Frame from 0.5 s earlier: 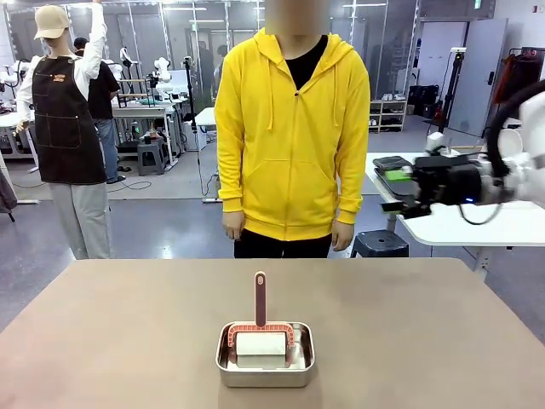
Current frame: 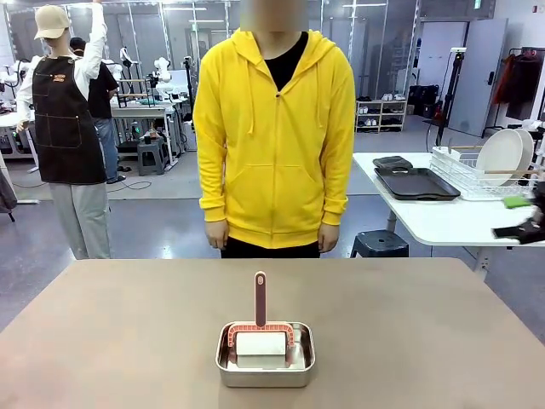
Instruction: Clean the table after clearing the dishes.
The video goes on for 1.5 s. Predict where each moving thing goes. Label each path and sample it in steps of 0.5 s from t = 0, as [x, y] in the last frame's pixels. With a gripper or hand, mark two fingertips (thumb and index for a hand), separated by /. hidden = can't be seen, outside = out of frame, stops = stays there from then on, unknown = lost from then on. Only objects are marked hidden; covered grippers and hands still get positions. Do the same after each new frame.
human hand on the left: [225, 244]/[221, 249] [208, 251]/[204, 257] [206, 251]/[202, 258] [211, 251]/[207, 258]
human hand on the right: [320, 246]/[323, 252] [297, 251]/[301, 257] stops
robot's right gripper: [497, 234]/[507, 205] outside stops

